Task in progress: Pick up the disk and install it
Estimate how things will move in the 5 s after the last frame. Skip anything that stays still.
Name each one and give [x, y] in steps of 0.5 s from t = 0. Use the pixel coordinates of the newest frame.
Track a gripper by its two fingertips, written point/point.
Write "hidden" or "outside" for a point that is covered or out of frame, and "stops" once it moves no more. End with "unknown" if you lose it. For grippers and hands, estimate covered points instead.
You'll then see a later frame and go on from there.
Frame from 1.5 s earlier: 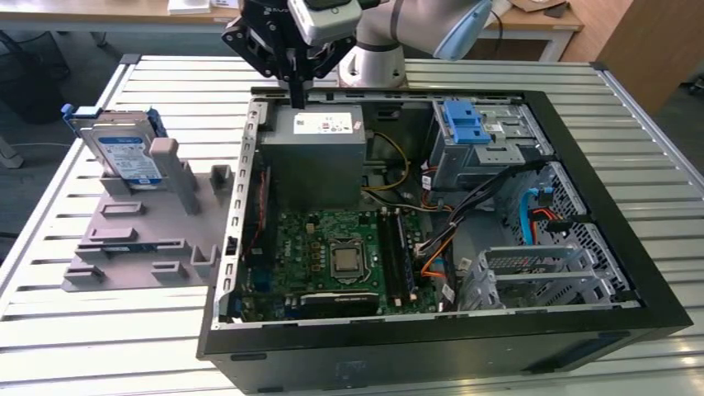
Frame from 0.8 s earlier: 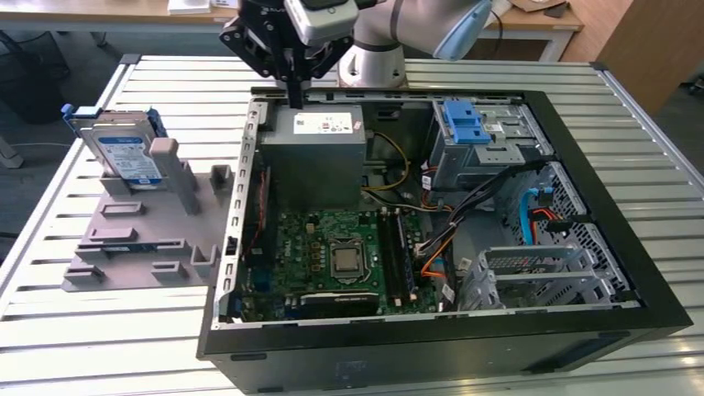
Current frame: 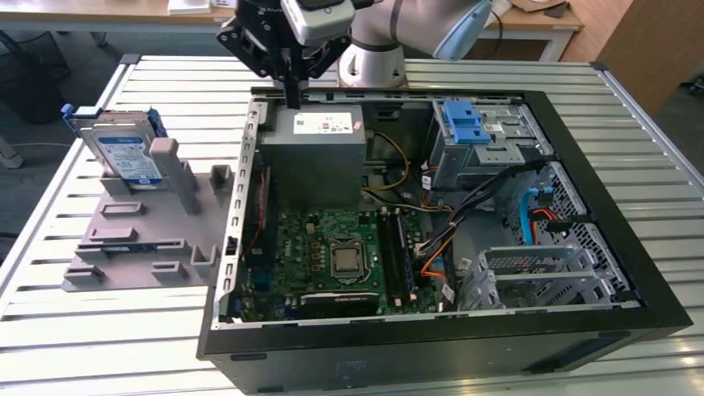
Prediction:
black robot gripper: [290, 108]/[297, 108] [289, 108]/[295, 108] [287, 108]/[293, 108] [285, 108]/[292, 108] [283, 108]/[290, 108] [282, 108]/[289, 108] [281, 108]/[288, 108] [280, 108]/[286, 108] stops

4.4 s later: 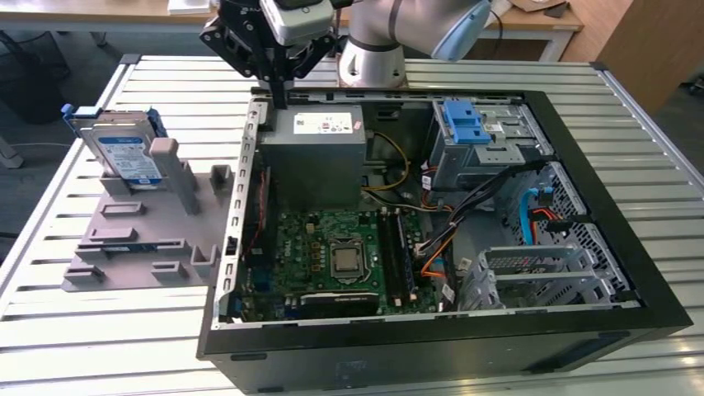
black robot gripper: [277, 108]/[284, 108] [275, 108]/[282, 108] [273, 108]/[280, 108] [271, 108]/[278, 108] [269, 108]/[276, 108] [267, 108]/[274, 108] [265, 108]/[272, 108] [263, 108]/[269, 108] [260, 108]/[267, 108] stops

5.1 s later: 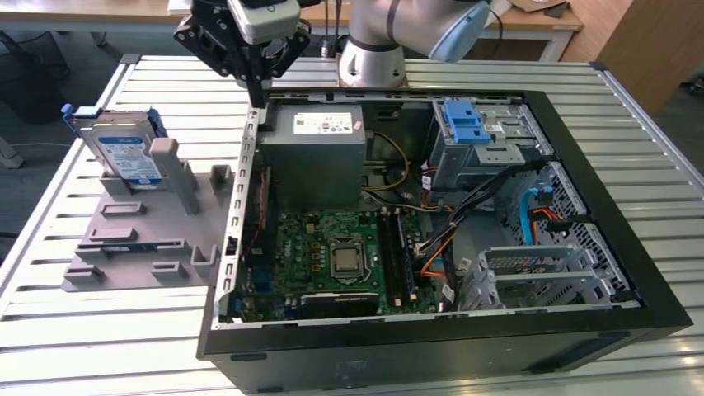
black robot gripper: [255, 108]/[262, 108] [250, 108]/[256, 108] [247, 108]/[254, 108] [245, 108]/[253, 108] [244, 108]/[252, 108] [244, 108]/[251, 108] [243, 108]/[249, 108] [241, 108]/[249, 108] [239, 108]/[246, 108] [236, 108]/[244, 108] [233, 106]/[241, 106]

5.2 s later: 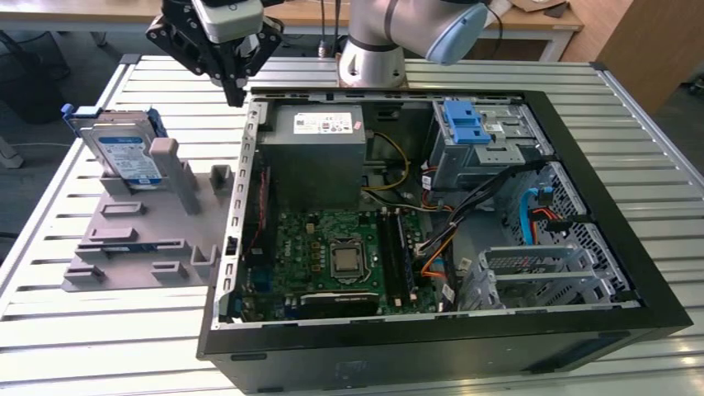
black robot gripper: [232, 106]/[240, 106] [231, 106]/[238, 106] [229, 106]/[236, 106] [227, 106]/[234, 106] [225, 106]/[232, 106] [223, 106]/[231, 106] [222, 106]/[229, 106] [220, 106]/[227, 106] [218, 106]/[224, 106] stops

